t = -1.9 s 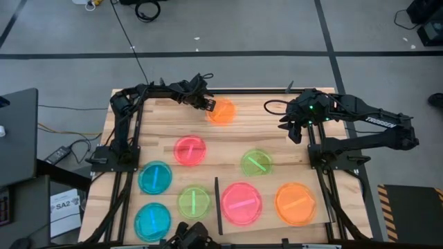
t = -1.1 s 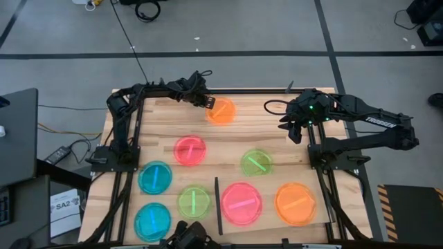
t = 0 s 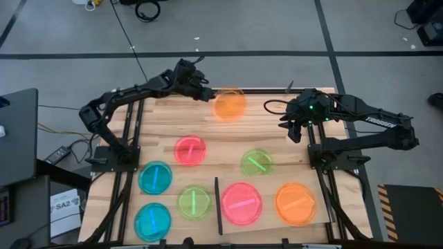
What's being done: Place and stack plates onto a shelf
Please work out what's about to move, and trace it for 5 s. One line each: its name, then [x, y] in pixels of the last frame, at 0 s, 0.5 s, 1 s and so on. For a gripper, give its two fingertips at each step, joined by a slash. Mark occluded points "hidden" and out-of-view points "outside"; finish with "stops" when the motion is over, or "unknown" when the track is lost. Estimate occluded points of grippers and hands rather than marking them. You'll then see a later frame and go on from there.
orange translucent bowl: [229, 104] [237, 133] [238, 155] [239, 177] [240, 197] [241, 201] [242, 201] stops
robot's left gripper: [215, 98]/[215, 98] [225, 122]/[225, 122] [229, 153]/[229, 153] [231, 170]/[231, 170] [231, 179]/[231, 179] [233, 182]/[233, 182] [234, 182]/[234, 183] [234, 183]/[234, 183] [234, 182]/[234, 184] [234, 181]/[235, 185] [235, 176]/[236, 181]

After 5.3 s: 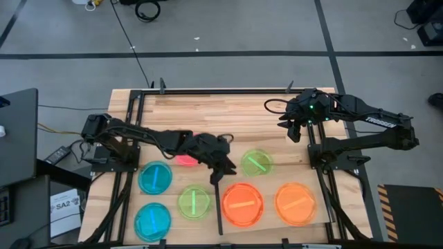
robot's left gripper: [236, 167]/[236, 172] [221, 134]/[221, 140] [213, 121]/[214, 127] [208, 121]/[209, 127] [194, 123]/[196, 127] [184, 133]/[187, 136] [182, 131]/[185, 135] [180, 134]/[184, 137] [180, 137]/[184, 140] stops
robot's right gripper: [277, 125]/[279, 120] [275, 123]/[277, 118] [267, 126]/[269, 121] [263, 130]/[265, 125] [261, 133]/[263, 128] stops

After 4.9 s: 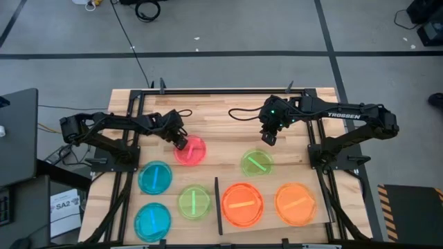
pink translucent bowl: [190, 150] [192, 151] [196, 147] [205, 135] [215, 126] [221, 121] [223, 119] stops
robot's left gripper: [181, 139]/[184, 141] [183, 140]/[183, 140] [187, 136]/[187, 136] [194, 125]/[194, 125] [204, 114]/[204, 114] [208, 110]/[209, 111] [211, 107]/[211, 107] stops
robot's right gripper: [260, 133]/[262, 128] [260, 133]/[262, 128] [260, 133]/[262, 128] [253, 129]/[255, 124] [244, 109]/[247, 106] [242, 107]/[245, 104] [241, 109]/[244, 106] [239, 114]/[241, 111] [235, 116]/[237, 113] [236, 112]/[238, 110] [237, 111]/[238, 110]

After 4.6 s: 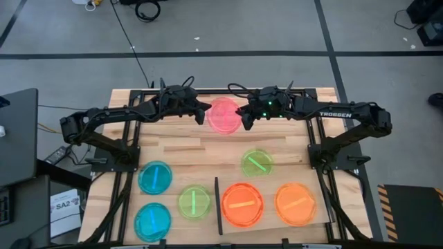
pink translucent bowl: [224, 116] [225, 116] [225, 117] [225, 118] [225, 119] [240, 130] [258, 142] [277, 155] [286, 170] [292, 186] [299, 201]
robot's left gripper: [211, 106]/[211, 106] [211, 106]/[211, 106] [210, 106]/[212, 108] [210, 105]/[213, 109] [215, 101]/[216, 105] [206, 96]/[208, 100] [201, 108]/[203, 112] [205, 116]/[206, 120] [208, 129]/[209, 133] [209, 132]/[209, 137] [209, 132]/[209, 137]
robot's right gripper: [236, 112]/[238, 110] [237, 111]/[237, 110] [237, 112]/[238, 111] [237, 112]/[237, 111] [237, 112]/[238, 111] [240, 112]/[240, 112] [256, 116]/[256, 116] [284, 139]/[284, 139] [297, 159]/[297, 159] [299, 175]/[299, 175] [300, 185]/[300, 185]

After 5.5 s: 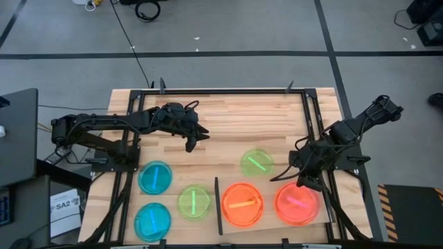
robot's right gripper: [299, 187]/[299, 186] [300, 187]/[300, 185] [302, 187]/[302, 182] [302, 183]/[302, 176] [293, 172]/[293, 164] [286, 157]/[286, 149] [287, 147]/[288, 140] [281, 136]/[283, 129] [271, 129]/[274, 123] [264, 131]/[267, 125] [260, 138]/[262, 131]

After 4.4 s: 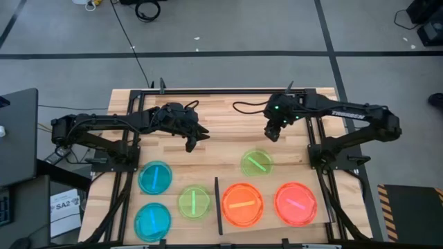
green translucent bowl: [257, 163] [257, 163] [257, 163] [257, 163] [257, 163] [257, 163] [258, 162] [258, 162] [254, 160] [248, 154] [244, 145]
robot's right gripper: [265, 130]/[268, 124] [263, 136]/[264, 130] [258, 146]/[258, 140] [257, 152]/[258, 146] [260, 153]/[261, 147] [260, 152]/[260, 147] [260, 149]/[260, 147] [260, 149]/[260, 149] [257, 146]/[257, 146] [252, 138]/[252, 138] [249, 130]/[249, 129]

